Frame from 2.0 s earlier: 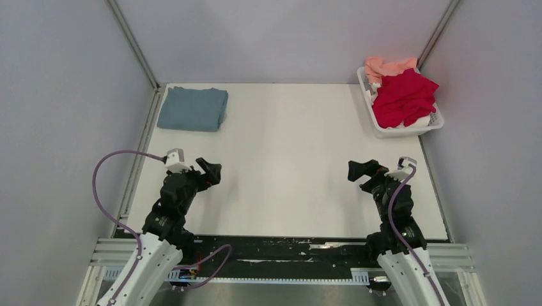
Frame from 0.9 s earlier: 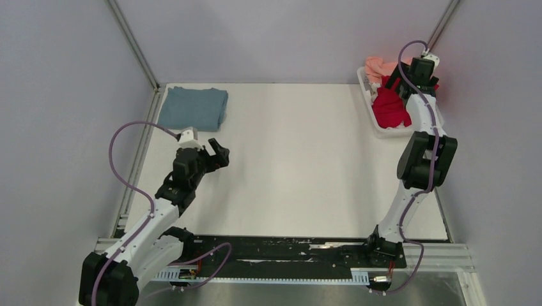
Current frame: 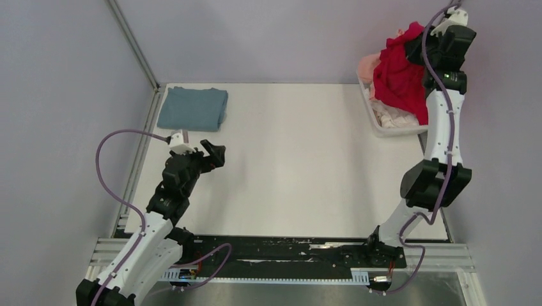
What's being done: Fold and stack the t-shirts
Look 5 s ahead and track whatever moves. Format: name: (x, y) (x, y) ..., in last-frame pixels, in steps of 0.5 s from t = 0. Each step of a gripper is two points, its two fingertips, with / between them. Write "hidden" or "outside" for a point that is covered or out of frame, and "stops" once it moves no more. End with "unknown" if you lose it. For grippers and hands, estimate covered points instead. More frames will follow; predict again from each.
red t-shirt: (404, 74) (368, 51) (366, 57) (390, 77) (410, 96) (412, 95) (415, 93) (421, 83) (409, 87) (402, 95) (405, 100)
salmon pink t-shirt: (383, 62) (340, 50) (336, 57) (363, 71) (383, 85) (384, 85) (385, 84) (394, 78) (392, 84) stops
robot's left gripper: (203, 151)/(223, 146) (201, 157)/(221, 152) (200, 160)/(220, 153) (203, 163)/(224, 156) (205, 160)/(226, 153) (206, 158)/(226, 152) (205, 158)/(226, 152) (204, 155)/(225, 149) (203, 157)/(224, 151) stops
robot's right gripper: (408, 45)/(411, 46) (327, 33)/(330, 32) (362, 27)/(366, 27) (419, 57)/(422, 58) (400, 77)/(427, 83) (385, 96)/(405, 104) (402, 95)/(403, 96) (463, 31)/(464, 32) (448, 20)/(450, 20) (403, 58)/(430, 64) (389, 87)/(412, 94)

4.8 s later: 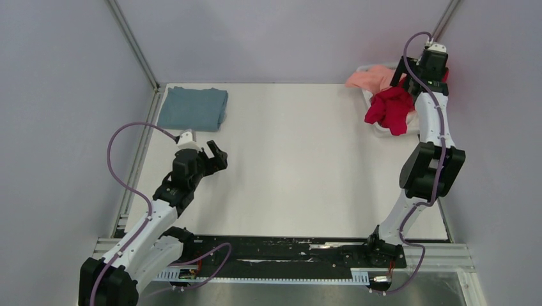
red t-shirt: (405, 101) (406, 98) (408, 93) (420, 75) (357, 83) (288, 131) (280, 163) (284, 169) (284, 169) (283, 168) (273, 165)
robot's left gripper: (204, 160)/(225, 153) (204, 160)/(225, 153) (204, 159)/(225, 153) (203, 159)/(224, 153) (202, 158)/(223, 152) (194, 166)/(213, 156) (197, 178)/(215, 164) (199, 190)/(213, 175) (213, 178)/(213, 178) (211, 175)/(211, 175) (208, 171)/(208, 171)
robot's right gripper: (398, 81)/(424, 89) (377, 99)/(392, 104) (388, 106)/(389, 106) (457, 25)/(459, 25) (380, 7)/(381, 7) (303, 81)/(304, 80) (330, 143)/(354, 148) (303, 165)/(327, 162) (301, 180)/(325, 175) (285, 214)/(303, 203) (309, 191)/(310, 191)

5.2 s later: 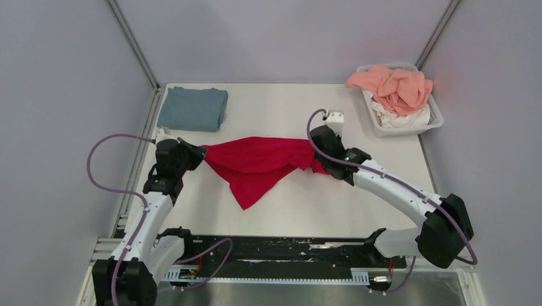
red t-shirt: (264, 164) (275, 128) (302, 137) (298, 173) (298, 184) (298, 184) (298, 184) (298, 173) (299, 157) stops
robot's left gripper: (205, 149)/(205, 149) (174, 102)/(174, 102) (141, 110)/(141, 110) (173, 109)/(173, 109) (205, 138)/(219, 121) (213, 140)/(230, 127) (228, 158)/(248, 150) (233, 143)/(252, 135) (234, 134)/(251, 125) (211, 169)/(231, 158) (203, 194)/(213, 185)
robot's right gripper: (323, 148)/(324, 148) (366, 82)/(368, 82) (455, 61)/(457, 60) (388, 38)/(390, 37) (331, 100)/(345, 98) (323, 110)/(348, 111) (329, 154)/(352, 160) (330, 139)/(352, 147) (329, 126)/(350, 132) (336, 136)/(360, 144) (338, 149)/(361, 159)

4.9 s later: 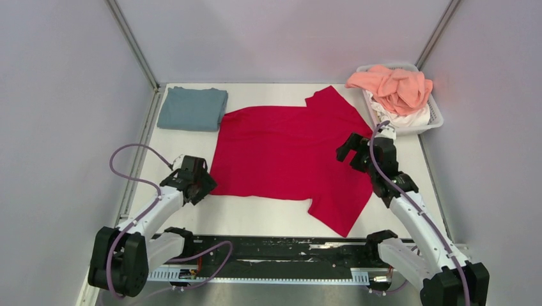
red t-shirt: (299, 155) (299, 155) (299, 155) (299, 154) (297, 160) (295, 167) (296, 158) (296, 153) stops
robot's left gripper: (202, 196)/(214, 186) (209, 187)/(209, 187) (209, 187)/(209, 187) (209, 186)/(209, 186) (205, 198)/(205, 198) (206, 203)/(206, 203) (210, 172)/(210, 172) (210, 156)/(210, 156) (203, 155)/(217, 138) (223, 163)/(239, 150) (226, 166)/(243, 154)
robot's right gripper: (338, 150)/(361, 159) (332, 169)/(356, 176) (325, 218)/(344, 220) (331, 219)/(335, 220) (340, 233)/(341, 233) (342, 235)/(343, 235) (344, 183)/(345, 183) (343, 160)/(345, 161) (336, 134)/(359, 139) (322, 166)/(343, 171) (311, 135)/(331, 140)

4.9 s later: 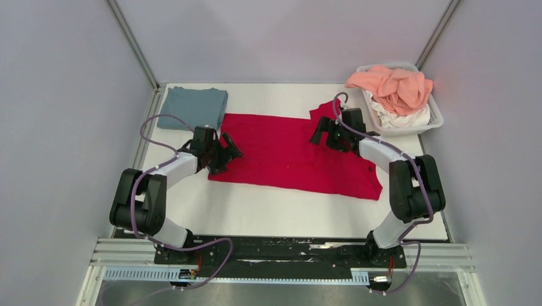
red t-shirt: (296, 153) (296, 153) (300, 168) (298, 181) (298, 185) stops
robot's left gripper: (226, 168)/(243, 155) (230, 160)/(246, 149) (232, 178)/(248, 166) (229, 208)/(243, 195) (221, 208)/(238, 194) (202, 178)/(219, 162) (200, 155)/(214, 142) (210, 156)/(219, 149) (217, 156)/(217, 156) stops
robot's right gripper: (311, 140)/(331, 146) (317, 157)/(338, 164) (324, 178)/(345, 186) (325, 194)/(346, 204) (322, 207)/(343, 219) (327, 179)/(349, 190) (329, 134)/(352, 146) (327, 134)/(350, 145) (323, 131)/(346, 140) (317, 116)/(338, 121) (320, 119)/(337, 122)

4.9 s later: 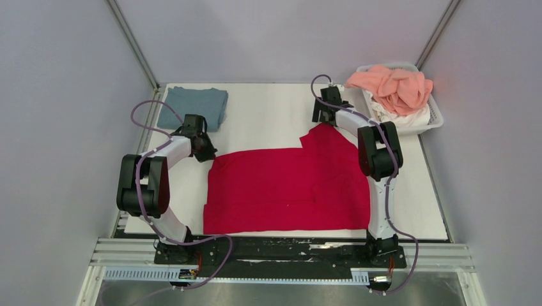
red t-shirt: (298, 186) (298, 186) (298, 187) (299, 191) (298, 198) (297, 201) (297, 201) (294, 197) (287, 178) (284, 159) (285, 157)
robot's left gripper: (215, 157)/(215, 157) (215, 157)/(215, 157) (217, 159)/(217, 159) (216, 171)/(216, 171) (211, 185)/(211, 185) (209, 187)/(209, 187) (196, 198)/(214, 183) (227, 191)/(245, 182) (238, 199)/(256, 191) (264, 205)/(281, 195) (263, 194)/(283, 191)
robot's right gripper: (319, 119)/(337, 122) (326, 123)/(333, 124) (327, 128)/(328, 128) (338, 141)/(339, 141) (356, 161)/(357, 161) (363, 172)/(365, 172) (355, 185)/(380, 199) (327, 188)/(349, 200) (310, 135)/(330, 144) (283, 107)/(300, 110) (293, 105)/(314, 107)

